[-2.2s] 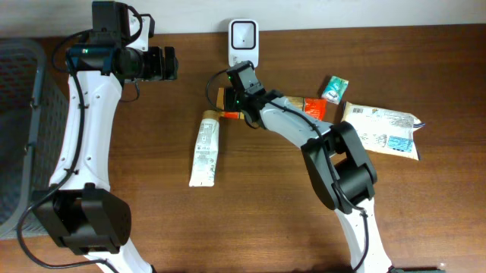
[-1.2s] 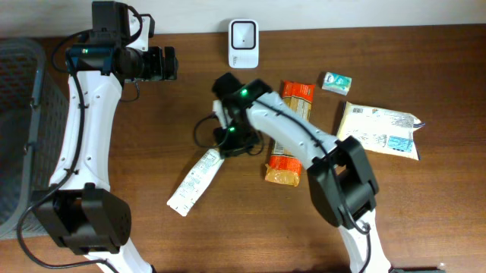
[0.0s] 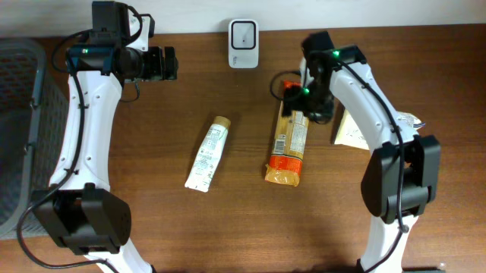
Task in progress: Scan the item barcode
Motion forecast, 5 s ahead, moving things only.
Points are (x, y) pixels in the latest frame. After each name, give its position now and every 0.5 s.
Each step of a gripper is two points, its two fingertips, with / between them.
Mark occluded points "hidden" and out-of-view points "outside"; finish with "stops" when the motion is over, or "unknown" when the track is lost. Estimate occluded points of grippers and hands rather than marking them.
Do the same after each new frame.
orange spaghetti packet: (290, 133) (287, 132) (272, 127) (270, 146) (269, 156) (266, 156) (274, 135) (278, 82) (272, 34) (245, 21) (262, 41)
right gripper: (287, 108)/(322, 119) (290, 122)/(312, 132) (276, 121)/(292, 119) (264, 140)/(282, 135) (255, 149)/(276, 142) (254, 146)/(274, 140) (264, 126)/(283, 122) (269, 79)/(287, 75) (262, 38)/(279, 32) (237, 28)/(248, 14) (254, 45)/(267, 33)

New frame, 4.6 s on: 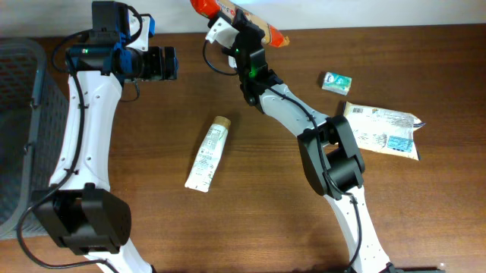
orange spaghetti packet: (239, 19) (268, 46) (296, 73) (316, 96) (323, 113) (329, 126) stops
right gripper: (232, 26)/(242, 11) (260, 50)/(273, 39) (287, 74)/(304, 68) (284, 98)/(304, 96) (236, 123)/(261, 125) (194, 145)/(225, 150) (190, 153)/(224, 158) (199, 152)/(226, 157) (205, 151)/(223, 154) (207, 147)/(225, 150) (206, 148)/(218, 151)

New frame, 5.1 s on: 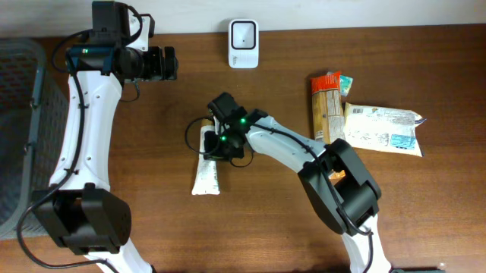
white tube with gold cap: (207, 157) (257, 105) (270, 97) (260, 36) (260, 36) (269, 34) (284, 127) (307, 154) (312, 155) stops
right gripper: (205, 148)/(216, 152) (253, 106)/(264, 102) (267, 99)/(278, 96) (255, 46)/(263, 34) (256, 46)/(263, 33) (264, 41)/(273, 29) (275, 123)/(292, 117) (332, 117)/(360, 119) (406, 152)/(446, 170) (419, 165)/(476, 166) (375, 160)/(424, 157)

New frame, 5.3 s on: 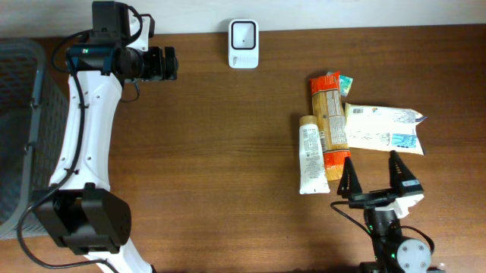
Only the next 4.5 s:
left gripper: (176, 60)/(176, 75) (176, 60)/(176, 75) (178, 63)/(176, 80) (136, 144)/(180, 155) (129, 167)/(175, 174) stops
right gripper: (348, 157)/(393, 151) (336, 165)/(377, 161) stops

